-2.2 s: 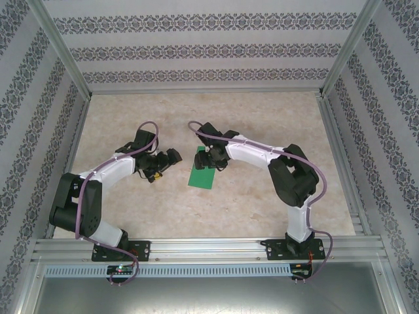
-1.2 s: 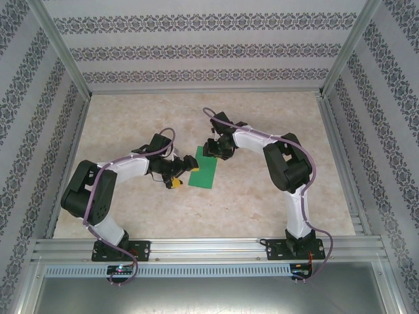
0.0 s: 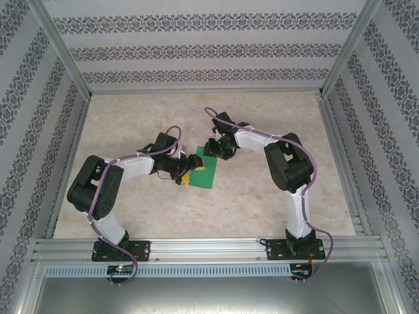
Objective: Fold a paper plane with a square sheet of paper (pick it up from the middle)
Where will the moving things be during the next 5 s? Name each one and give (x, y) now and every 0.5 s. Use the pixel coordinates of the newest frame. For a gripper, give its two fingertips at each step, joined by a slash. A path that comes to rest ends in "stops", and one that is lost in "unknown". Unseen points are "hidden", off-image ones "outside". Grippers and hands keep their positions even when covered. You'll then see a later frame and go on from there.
robot's left gripper: (193, 178)/(204, 169) (196, 180)/(203, 173) (200, 175)/(205, 170) (205, 174)/(210, 168) (206, 172)/(209, 169) (206, 172)/(208, 169) (206, 171)/(208, 169) (205, 171)/(207, 168) (206, 166)/(208, 164) (209, 169)/(211, 167) (209, 172)/(210, 170)
robot's right gripper: (208, 155)/(216, 157) (208, 155)/(216, 157) (208, 155)/(216, 157) (208, 155)/(216, 157) (214, 156)/(222, 159) (210, 166)/(215, 169) (211, 167)/(214, 169) (214, 170)/(214, 170) stops

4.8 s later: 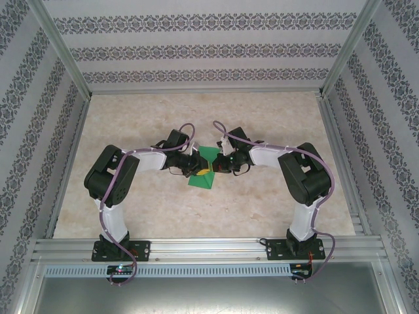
robot's right gripper: (213, 170)/(213, 170) (213, 170)/(213, 170) (213, 170)/(213, 170) (213, 170)/(213, 170) (213, 171)/(213, 171) (213, 171)/(213, 171) (217, 163)/(218, 164) (212, 169)/(212, 169) stops

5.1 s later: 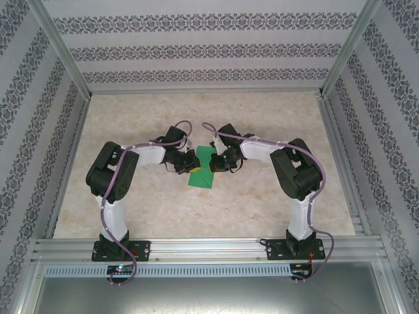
robot's left gripper: (198, 168)/(200, 168) (191, 163)/(192, 163) (199, 167)/(200, 167) stops
robot's right gripper: (213, 171)/(213, 171) (213, 170)/(213, 170) (213, 168)/(213, 168) (212, 166)/(212, 166) (206, 171)/(206, 171) (204, 176)/(204, 176) (204, 175)/(204, 175) (207, 178)/(207, 178) (217, 187)/(217, 187) (202, 171)/(202, 171) (202, 175)/(202, 175)

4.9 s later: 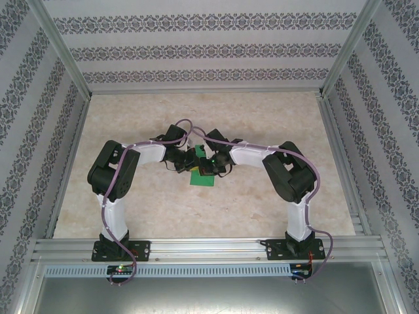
green paper sheet: (203, 166) (204, 166) (205, 166) (205, 166) (205, 166) (199, 164) (191, 161) stops
robot's left gripper: (199, 168)/(200, 168) (199, 168)/(200, 168) (200, 169)/(200, 169) (201, 168)/(201, 168) (207, 170)/(208, 170) (200, 169)/(201, 169) (188, 164)/(190, 163) (193, 167)/(195, 167) (198, 168)/(200, 167) (195, 164)/(196, 164) (190, 166)/(191, 166)
robot's right gripper: (202, 174)/(202, 174) (210, 180)/(210, 180) (225, 189)/(225, 189) (211, 177)/(211, 177) (212, 179)/(212, 179) (211, 178)/(211, 178) (210, 178)/(210, 178) (205, 167)/(207, 168) (203, 167)/(203, 167) (205, 171)/(205, 171) (205, 171)/(205, 171)

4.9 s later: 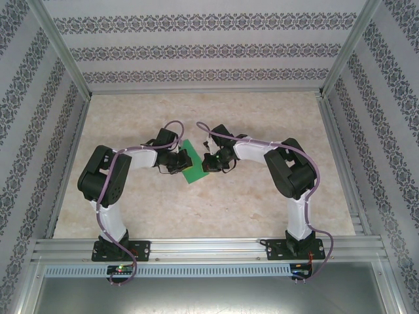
green paper sheet: (191, 162) (183, 161) (174, 160) (181, 164) stops
robot's left gripper: (191, 166)/(191, 166) (174, 164)/(175, 163) (175, 166)/(176, 166) (186, 173)/(187, 172) (184, 167)/(185, 166) (180, 169)/(181, 168) (165, 169)/(167, 167) (157, 166)/(168, 157) (163, 171)/(175, 158) (172, 169)/(180, 160) (178, 166)/(184, 160)
robot's right gripper: (205, 171)/(205, 171) (205, 171)/(205, 171) (201, 167)/(203, 167) (192, 163)/(192, 163) (193, 168)/(193, 168) (194, 169)/(194, 169) (194, 169)/(194, 169) (187, 163)/(193, 163) (184, 153)/(192, 153) (188, 157)/(195, 157) (196, 151)/(203, 153)

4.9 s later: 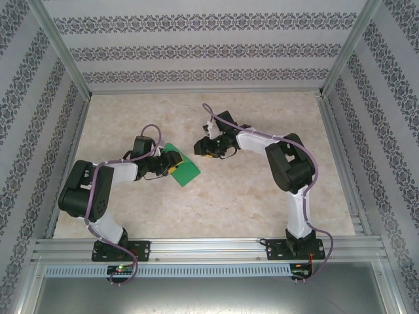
green paper sheet: (180, 164) (179, 164) (178, 164) (179, 164) (178, 163) (176, 164) (171, 166) (174, 167) (192, 166) stops
robot's left gripper: (178, 166)/(183, 160) (175, 164)/(181, 157) (173, 161)/(177, 155) (176, 160)/(179, 155) (181, 158)/(182, 157) (160, 144)/(161, 144) (170, 159)/(170, 160) (185, 166)/(189, 167) (192, 171)/(205, 172) (202, 156)/(220, 154) (149, 163)/(168, 153)
robot's right gripper: (195, 154)/(202, 155) (196, 152)/(203, 154) (197, 152)/(204, 154) (197, 152)/(204, 154) (200, 147)/(212, 150) (222, 131)/(241, 136) (232, 134)/(251, 141) (240, 137)/(258, 145) (238, 139)/(256, 148) (236, 139)/(252, 147) (190, 149)/(200, 150)

